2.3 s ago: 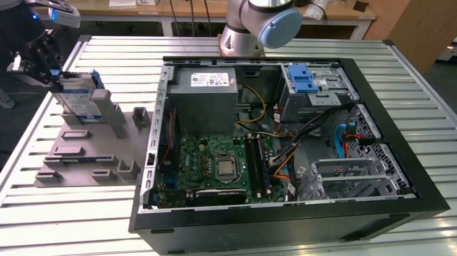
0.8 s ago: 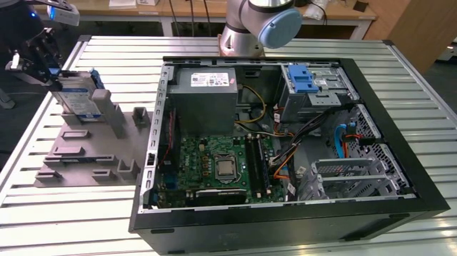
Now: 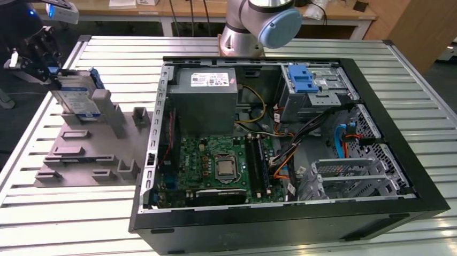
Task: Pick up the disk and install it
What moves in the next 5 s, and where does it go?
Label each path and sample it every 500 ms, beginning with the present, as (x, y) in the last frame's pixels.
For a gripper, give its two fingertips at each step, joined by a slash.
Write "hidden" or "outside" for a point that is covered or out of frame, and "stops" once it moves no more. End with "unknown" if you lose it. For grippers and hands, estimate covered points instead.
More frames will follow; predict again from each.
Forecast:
hard disk in blue caddy: (80, 96) (80, 96) (79, 95) (79, 94) (77, 92) (76, 89) (75, 87) (74, 85) (72, 82) (70, 79) (70, 78)
gripper: (60, 80)/(55, 89) (59, 80)/(54, 88) (59, 79)/(54, 88) (59, 79)/(54, 87) (58, 77)/(53, 86) (56, 74)/(51, 83) (54, 71)/(48, 80) (51, 67)/(46, 76) (49, 63)/(43, 72) stops

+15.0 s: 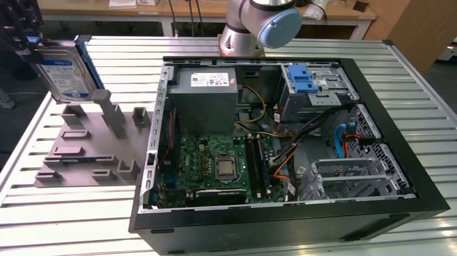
hard disk in blue caddy: (66, 72) (65, 71) (65, 71) (65, 70) (64, 69) (64, 68) (63, 67) (62, 66) (60, 62) (55, 55) (50, 46)
gripper: (42, 53)/(36, 62) (42, 52)/(35, 61) (42, 52)/(35, 61) (41, 52)/(35, 60) (41, 50)/(34, 59) (40, 49)/(33, 58) (39, 49)/(33, 57) (39, 48)/(32, 56) (36, 44)/(29, 52) (31, 35)/(23, 44) (24, 25)/(16, 33)

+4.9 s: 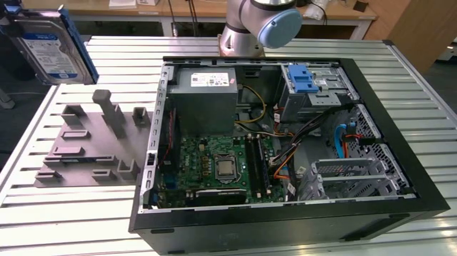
hard disk in blue caddy: (51, 48) (45, 39) (40, 32) (38, 31) (35, 30) (32, 28) (31, 31) (34, 32) (37, 29) (38, 26) (39, 23)
gripper: (25, 27)/(17, 35) (18, 16)/(9, 24) (11, 5)/(2, 13) outside outside outside outside outside (7, 3)/outside outside outside

